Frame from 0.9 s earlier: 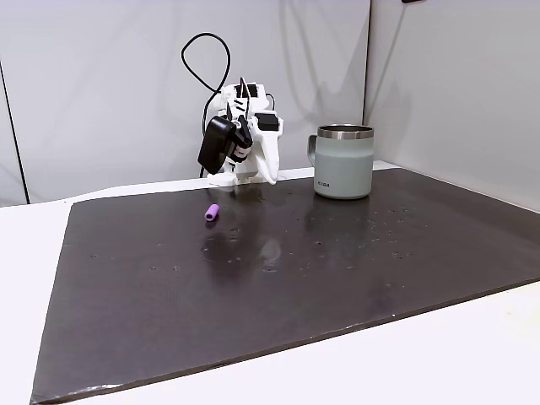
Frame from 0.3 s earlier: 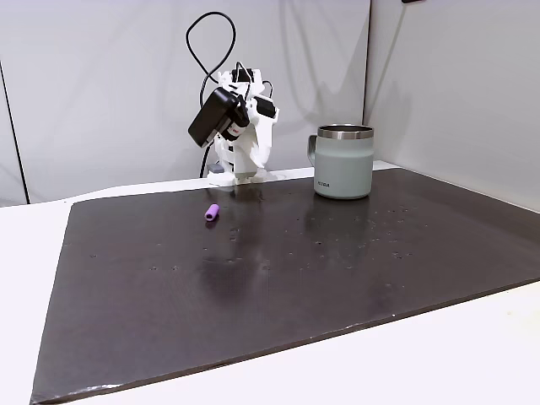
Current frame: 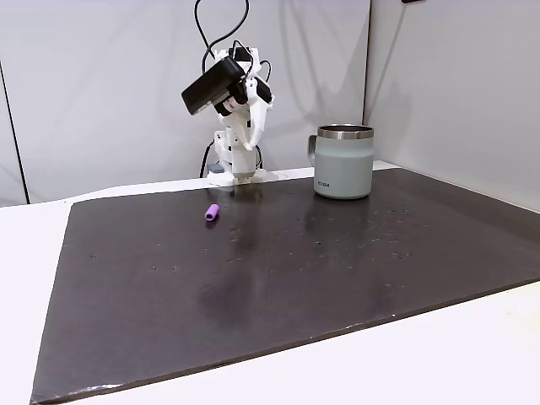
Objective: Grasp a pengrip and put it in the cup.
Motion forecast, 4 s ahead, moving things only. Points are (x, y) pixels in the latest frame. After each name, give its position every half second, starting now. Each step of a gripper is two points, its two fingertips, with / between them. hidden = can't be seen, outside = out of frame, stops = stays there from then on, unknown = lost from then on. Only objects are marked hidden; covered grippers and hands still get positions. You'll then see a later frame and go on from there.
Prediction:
purple pen grip: (212, 213) (212, 213) (212, 213) (212, 213) (212, 213) (194, 214) (234, 180) (278, 141) (321, 111)
white robot gripper: (248, 149)/(253, 147) (215, 164)/(236, 164) (202, 182)/(233, 183) (197, 205)/(231, 205) (196, 213)/(231, 213) (190, 222)/(197, 220) (230, 188)/(238, 187) (274, 149)/(283, 148) (318, 119)/(326, 116)

